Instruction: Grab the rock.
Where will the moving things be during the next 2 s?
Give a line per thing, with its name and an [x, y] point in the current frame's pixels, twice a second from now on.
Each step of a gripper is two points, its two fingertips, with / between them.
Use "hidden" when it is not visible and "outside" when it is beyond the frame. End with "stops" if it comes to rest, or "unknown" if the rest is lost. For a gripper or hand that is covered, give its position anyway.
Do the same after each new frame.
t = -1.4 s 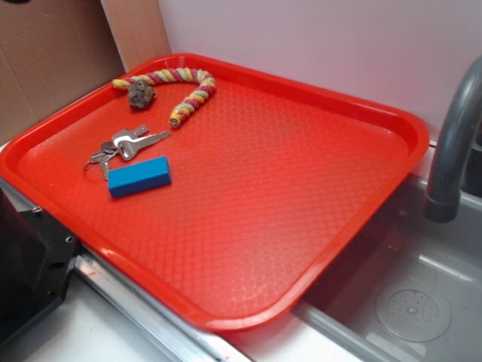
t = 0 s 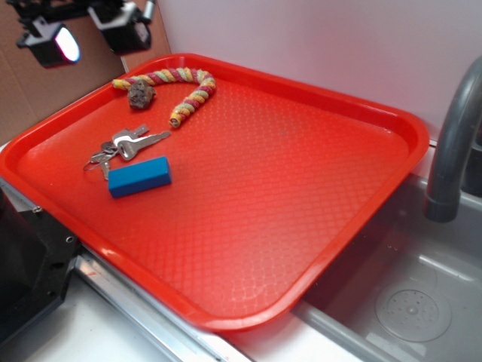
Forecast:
robot's right gripper: [74, 63]/[131, 51] [104, 77]/[158, 67] [120, 95]/[169, 90] [126, 97]/[171, 92] [127, 101]/[165, 96]

